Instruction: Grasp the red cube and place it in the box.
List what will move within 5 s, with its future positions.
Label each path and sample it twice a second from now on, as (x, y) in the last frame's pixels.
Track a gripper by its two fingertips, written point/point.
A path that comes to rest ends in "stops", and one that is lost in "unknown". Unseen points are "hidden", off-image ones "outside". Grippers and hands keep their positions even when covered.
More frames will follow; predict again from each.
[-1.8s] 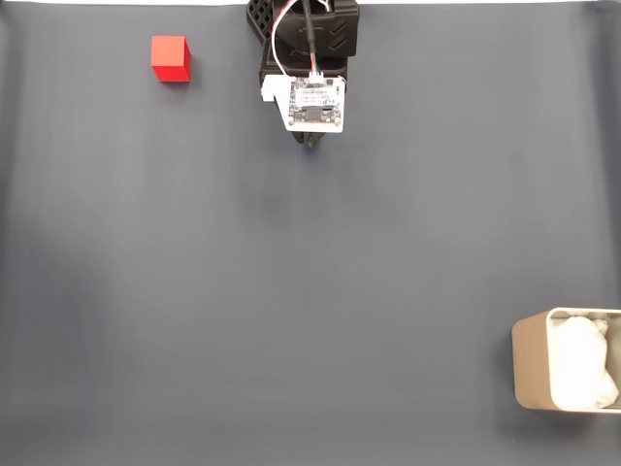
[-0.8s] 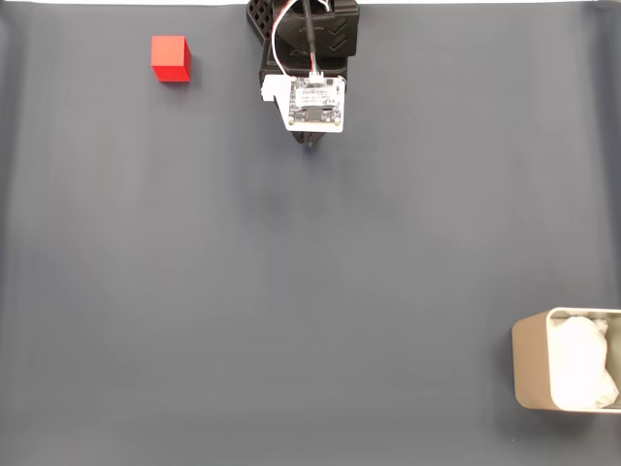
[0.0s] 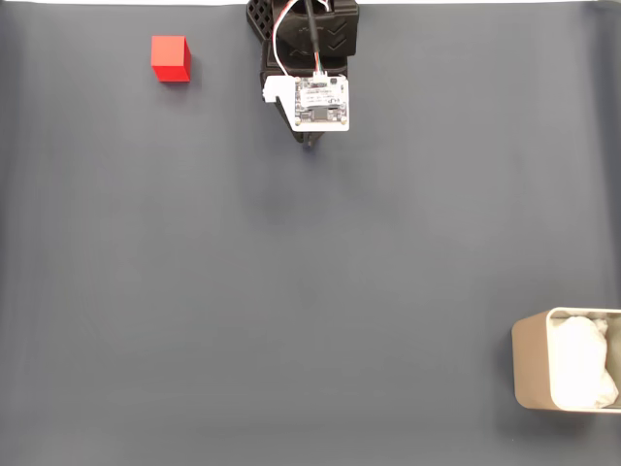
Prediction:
black robot gripper: (301, 142)/(310, 145) (309, 156)/(321, 156) (293, 152)/(306, 154) (269, 144)/(281, 149) (228, 123)/(238, 129) (184, 99)/(192, 107) (145, 61)/(150, 68) (129, 24)/(132, 31) (143, 3)/(144, 13) (162, 3)/(161, 35) (169, 14)/(166, 61)

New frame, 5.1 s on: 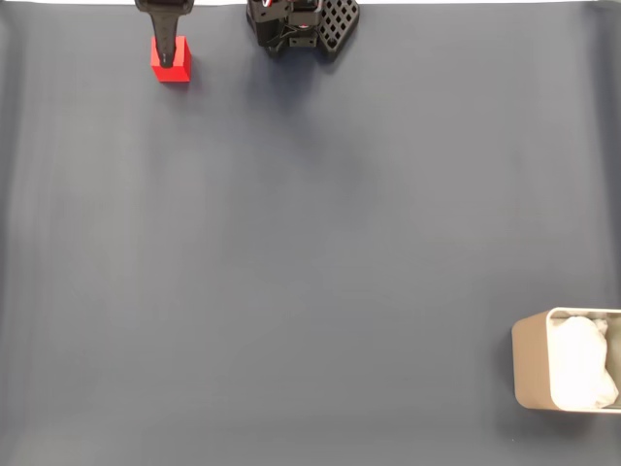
red cube: (172, 59) (172, 59) (172, 59) (172, 59) (172, 59) (172, 59) (172, 56) (171, 53) (167, 53) (147, 60) (133, 103)
black robot gripper: (170, 16)/(166, 66) (167, 26)/(162, 82) (166, 32)/(158, 93) (174, 38)/(164, 99) (180, 43)/(171, 103) (181, 44)/(175, 97) (181, 43)/(177, 84) (181, 43)/(177, 76) (177, 42)/(172, 76) (157, 48)/(155, 85) (134, 87)/(152, 127)

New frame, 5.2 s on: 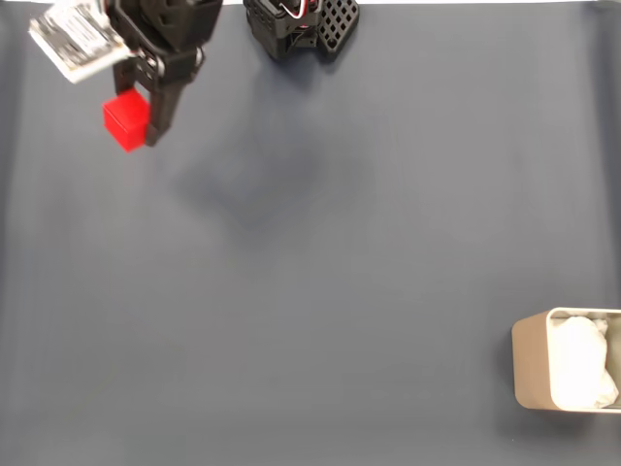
red cube: (128, 120) (203, 164) (283, 193) (367, 218) (447, 255) (521, 285) (588, 310) (609, 326) (615, 344) (614, 353) (598, 368)
black robot gripper: (125, 103)/(150, 144) (188, 153)/(230, 179) (259, 188)/(311, 199) (340, 221)/(394, 216) (418, 263)/(471, 243) (491, 296)/(540, 272) (558, 324)/(604, 295) (582, 341)/(619, 310) (588, 359)/(619, 329) (587, 367)/(619, 337) (583, 373)/(619, 337)

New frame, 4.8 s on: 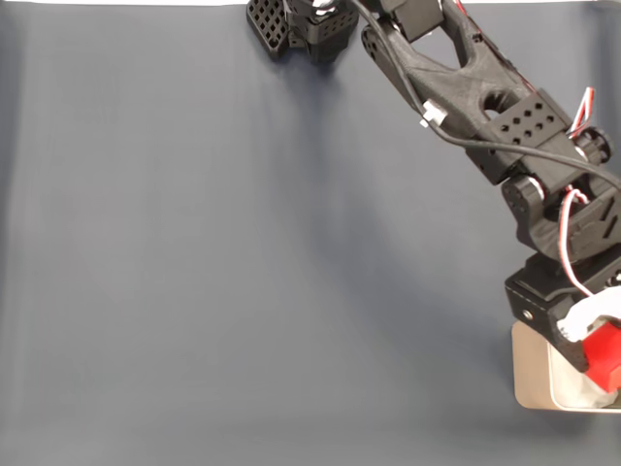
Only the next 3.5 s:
red cube: (610, 356) (581, 378) (564, 366) stops
black robot gripper: (583, 371)/(619, 341) (583, 375)/(619, 331) (582, 378)/(619, 322) (560, 384)/(595, 334) (442, 410)/(464, 392) (360, 385)/(375, 387) (334, 283)/(345, 286) (307, 181)/(316, 185)

